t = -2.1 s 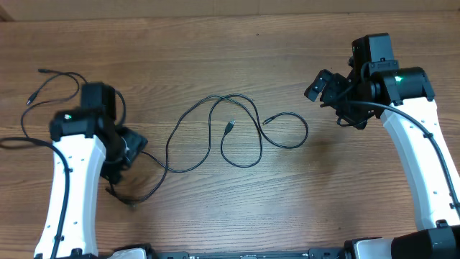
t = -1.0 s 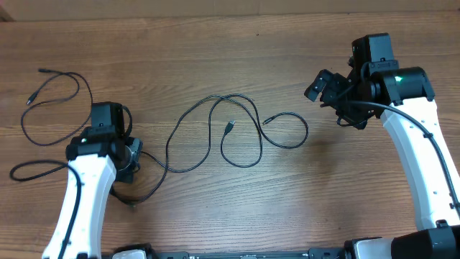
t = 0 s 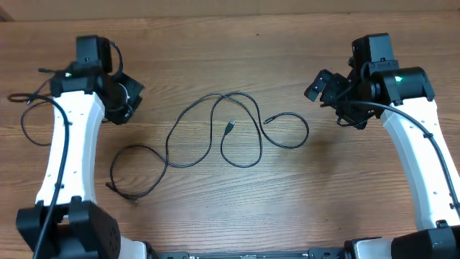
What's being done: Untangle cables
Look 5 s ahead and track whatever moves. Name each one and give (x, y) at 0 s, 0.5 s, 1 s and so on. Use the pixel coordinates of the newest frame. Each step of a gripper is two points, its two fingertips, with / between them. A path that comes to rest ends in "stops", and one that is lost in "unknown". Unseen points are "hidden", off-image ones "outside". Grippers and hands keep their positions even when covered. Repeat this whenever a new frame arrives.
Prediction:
black cable with wide USB plug: (198, 139) (198, 139) (198, 139) (190, 129) (181, 117) (144, 73) (124, 54) (123, 58) (127, 62) stops
robot's left gripper: (138, 106)/(138, 106) (157, 128)/(168, 104) (187, 122)/(195, 100) (184, 125)/(181, 103) (166, 86)/(166, 85) (121, 6)/(121, 6) outside (139, 40)/(139, 40) (169, 76)/(182, 48) (196, 106)/(222, 88) (144, 100)/(178, 76)

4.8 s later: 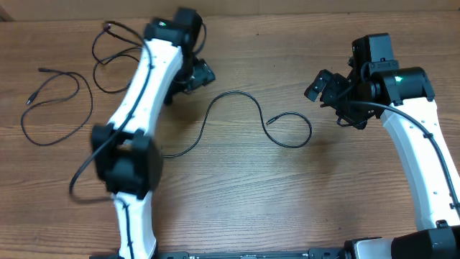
long black cable with slim plug: (208, 136) (208, 136) (208, 136) (208, 136) (208, 136) (213, 133) (221, 128) (225, 116) (226, 114) (218, 113) (202, 120)
robot's left gripper: (173, 101)/(203, 85) (120, 128)/(148, 91) (111, 212)/(121, 169) (124, 215)/(120, 182) (129, 199)/(131, 188) (154, 175)/(154, 174) (162, 162)/(162, 162) (168, 120)/(168, 120) (176, 120)/(176, 120) (176, 121)/(176, 120) (164, 134)/(164, 134)
robot's right gripper: (308, 94)/(339, 113) (308, 94)/(339, 113) (308, 94)/(339, 113) (308, 94)/(339, 113) (308, 94)/(339, 113) (308, 94)/(339, 113) (307, 93)/(339, 112) (295, 103)/(323, 120) (296, 120)/(327, 129) (309, 132)/(313, 134) (231, 155)/(231, 155)

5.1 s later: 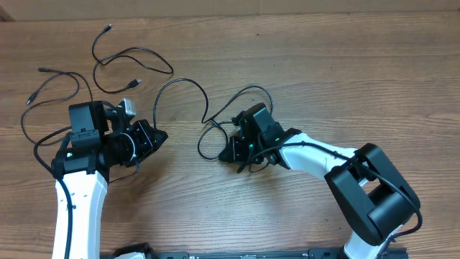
long black cable with slim plug: (198, 122) (133, 142) (111, 150) (147, 128) (178, 132) (178, 133) (183, 139) (184, 140) (184, 141) (180, 139) (145, 144)
robot's left gripper: (164, 135)/(164, 135) (43, 151)/(43, 150) (18, 184)/(18, 183) (115, 115)/(116, 114) (185, 137)/(185, 137) (159, 158)/(183, 143) (150, 133)/(184, 127) (158, 124)/(188, 131) (169, 128)/(192, 143) (183, 138)/(184, 139) (129, 167)/(129, 167)
robot's right gripper: (222, 157)/(222, 157) (184, 177)/(184, 177) (230, 137)/(231, 137) (267, 133)/(267, 133) (273, 135)/(274, 136) (271, 133)/(278, 135) (267, 128)/(285, 134) (266, 127)/(289, 133) stops

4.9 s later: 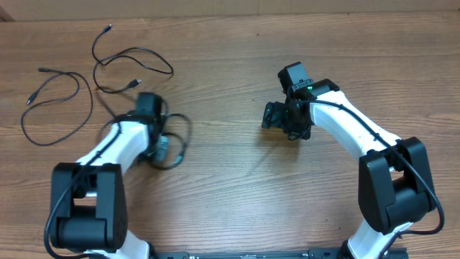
long black cable with slim plug: (157, 140) (97, 158) (117, 150) (124, 146) (123, 147) stops
robot's left gripper: (146, 156)/(147, 156) (95, 190)/(95, 190) (107, 161)/(110, 160) (123, 156)/(125, 155) (109, 162)/(139, 152) (91, 132)/(128, 126) (104, 149)/(147, 154) (125, 151)/(167, 164) (146, 167)/(186, 188) (139, 156)/(175, 161) (137, 151)/(172, 154)
robot's right gripper: (265, 125)/(291, 132) (262, 120)/(290, 128) (260, 115)/(288, 123) stops

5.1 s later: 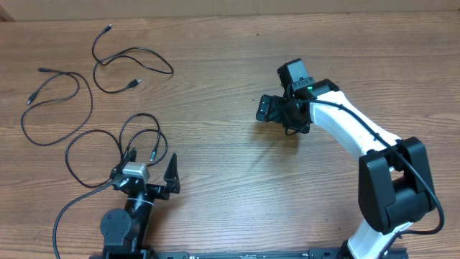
robot's right gripper: (259, 115)/(289, 124) (259, 115)/(289, 124) (259, 115)/(289, 124) (255, 95)/(283, 103) (307, 68)/(333, 79) (350, 108)/(379, 107) (346, 136)/(373, 138) (349, 138)/(375, 142) (346, 140)/(372, 146) (339, 144)/(379, 142) (327, 147)/(366, 141)

